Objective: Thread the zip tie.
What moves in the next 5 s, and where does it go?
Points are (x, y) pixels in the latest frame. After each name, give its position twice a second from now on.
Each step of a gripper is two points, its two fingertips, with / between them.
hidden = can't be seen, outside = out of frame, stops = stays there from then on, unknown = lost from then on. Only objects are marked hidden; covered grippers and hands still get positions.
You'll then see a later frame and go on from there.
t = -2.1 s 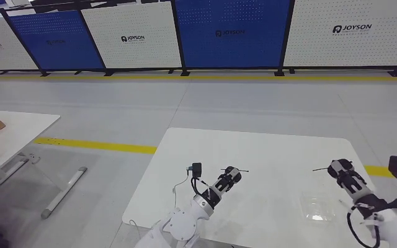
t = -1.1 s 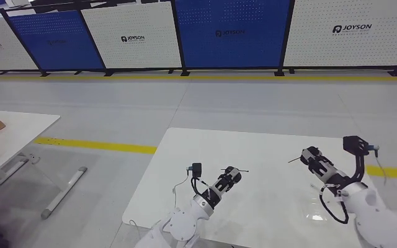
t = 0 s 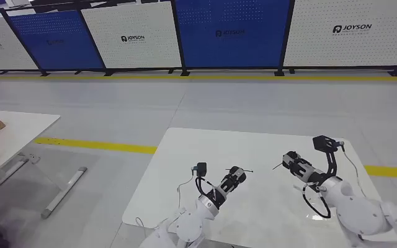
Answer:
black zip tie: (282, 163) (267, 162) (270, 160) (268, 164) (266, 165) (265, 165) (264, 166) (263, 166) stops
robot's right gripper: (283, 156)/(283, 156) (267, 156)/(268, 156) (272, 153)/(272, 153) (269, 158)/(269, 158) (265, 159)/(266, 159) (265, 159)/(265, 159) (264, 159)/(264, 159) (264, 159)/(264, 159) (260, 160)/(260, 160) (259, 158)/(259, 158) (256, 159)/(264, 160)

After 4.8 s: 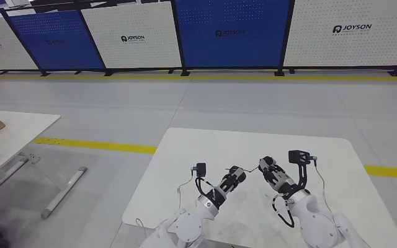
robot's right gripper: (259, 159)/(260, 160) (255, 159)/(268, 161) (254, 167)/(281, 169) (256, 168)/(284, 170) (256, 166)/(271, 166) (259, 166)/(260, 166) (257, 167)/(257, 167) (250, 171)/(270, 169) (258, 173)/(285, 174) stops

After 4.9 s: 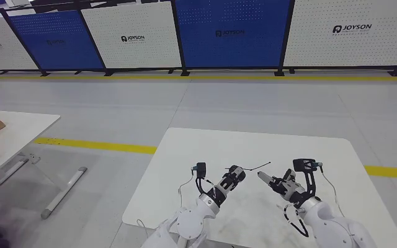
black zip tie: (238, 169) (238, 169) (240, 172) (242, 174) (245, 176) stops
black zip tie: (260, 166) (260, 166) (261, 169) (263, 171) (266, 173) (268, 174) (269, 175) (269, 173) stops
robot's left gripper: (242, 166)/(242, 166) (242, 166)/(242, 166) (242, 168)/(242, 168) (246, 172)/(246, 172) (248, 173)/(248, 173) (251, 175)/(251, 175) (255, 176)/(255, 175) (252, 174)/(252, 174) stops
robot's right gripper: (258, 173)/(285, 174) (255, 178)/(282, 176) (257, 179)/(284, 176) (255, 179)/(282, 173) (255, 177)/(282, 170) (259, 174)/(273, 170) (263, 172)/(263, 172) (256, 175)/(267, 172) (257, 179)/(282, 171) (262, 172)/(275, 169) (267, 170)/(267, 170)

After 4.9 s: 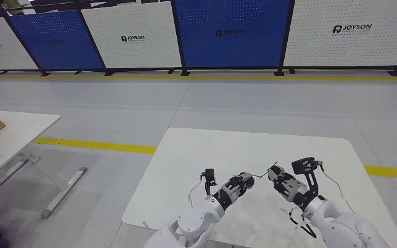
black zip tie: (247, 175) (248, 176) (248, 178) (249, 178) (249, 182) (249, 184) (249, 184) (250, 184) (250, 184) stops
robot's left gripper: (251, 172)/(251, 172) (251, 174)/(251, 174) (252, 175)/(252, 175) (253, 176)/(253, 175) (252, 179)/(253, 171) (255, 178)/(255, 176) (258, 181)/(259, 177) (259, 179)/(259, 178) (259, 179)/(259, 179) stops

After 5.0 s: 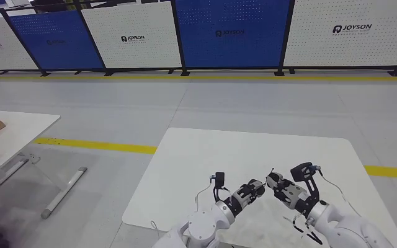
black zip tie: (253, 185) (253, 185) (253, 185) (252, 184) (253, 184) (253, 185) (253, 185) (251, 182) (249, 179) stops
black zip tie: (268, 177) (269, 177) (269, 176) (270, 176) (270, 176) (269, 176) (269, 177) (267, 173) (265, 169) stops
robot's left gripper: (262, 180)/(262, 180) (261, 180)/(262, 179) (254, 185)/(258, 171) (259, 179)/(259, 179) (261, 180)/(261, 179) (261, 181)/(262, 180) (261, 180)/(261, 180) (258, 176)/(258, 175) stops
robot's right gripper: (265, 177)/(266, 177) (266, 177)/(267, 177) (267, 175)/(268, 175) (267, 175)/(268, 175) (267, 176)/(268, 176) (267, 176)/(268, 176) (267, 176)/(267, 176) (267, 183)/(289, 175) (269, 186)/(295, 178) (272, 187)/(302, 178) (273, 188)/(306, 169)

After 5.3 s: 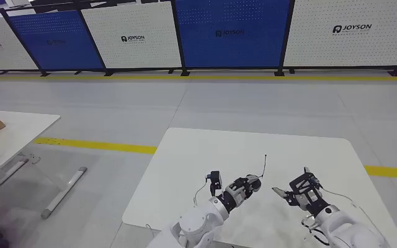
black zip tie: (249, 179) (250, 180) (251, 181) (252, 181) (253, 182) (254, 183) stops
black zip tie: (264, 166) (265, 167) (266, 168) (268, 169) (269, 170) (269, 171) (270, 173) stops
robot's left gripper: (257, 174)/(257, 174) (258, 175)/(258, 175) (260, 177)/(260, 177) (261, 177)/(260, 177) (261, 177)/(261, 177) (263, 179)/(263, 179) stops
robot's right gripper: (272, 189)/(304, 169) (268, 190)/(299, 168) (266, 185)/(292, 167) (263, 183)/(278, 171) (263, 184)/(276, 173) (264, 183)/(275, 173) (265, 180)/(271, 174) (268, 178)/(269, 178) (264, 183)/(269, 177) stops

